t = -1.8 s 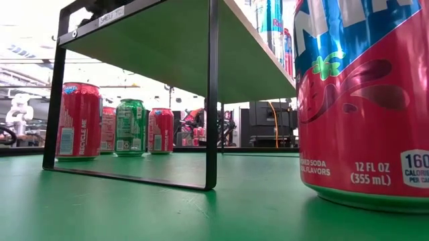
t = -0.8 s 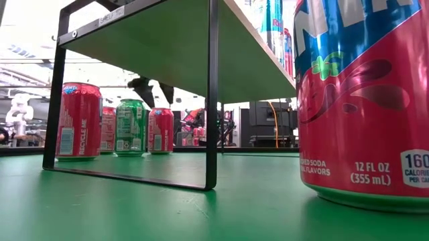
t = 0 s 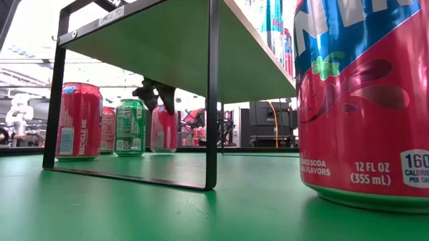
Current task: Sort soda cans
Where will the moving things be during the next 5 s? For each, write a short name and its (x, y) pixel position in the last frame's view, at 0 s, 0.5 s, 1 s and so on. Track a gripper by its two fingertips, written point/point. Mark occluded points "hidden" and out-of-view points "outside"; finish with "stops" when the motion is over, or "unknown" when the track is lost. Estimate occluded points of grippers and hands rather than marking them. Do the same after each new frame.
red Fanta soda can: (164, 129) (174, 78) hidden hidden hidden hidden hidden (233, 20) (235, 13) (241, 6) (245, 0)
black robot gripper: (151, 111)/(172, 114) (162, 61)/(183, 64) outside outside outside (227, 20)/(249, 12) (226, 17)/(248, 12) (225, 13)/(247, 12) (227, 0)/(249, 0) outside outside

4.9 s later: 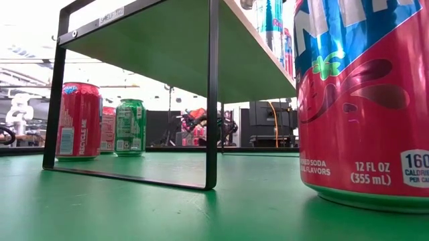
red Fanta soda can: (245, 0) hidden hidden hidden hidden hidden hidden hidden hidden (238, 13) (236, 24)

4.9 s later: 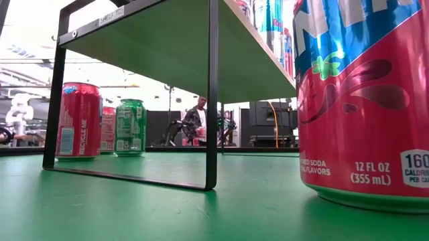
red Fanta soda can: (236, 23) (237, 26) hidden hidden hidden (283, 53) stops

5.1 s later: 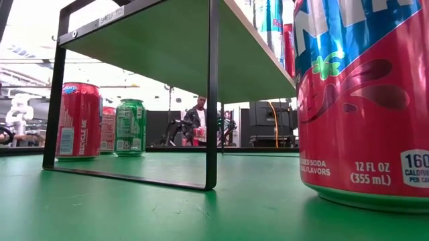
black robot gripper: outside (275, 10)/(295, 10) (273, 10)/(293, 10) outside outside outside outside outside (69, 75)/(97, 72) (67, 96)/(95, 98) (70, 100)/(90, 104)

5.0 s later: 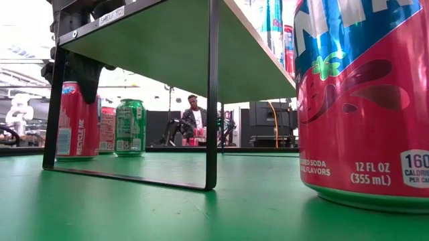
red Fanta soda can: (76, 121) (88, 92) (114, 37) hidden hidden hidden hidden hidden hidden hidden hidden
black robot gripper: (70, 100)/(90, 104) (78, 70)/(100, 72) (101, 15)/(125, 15) outside outside outside outside outside outside outside outside

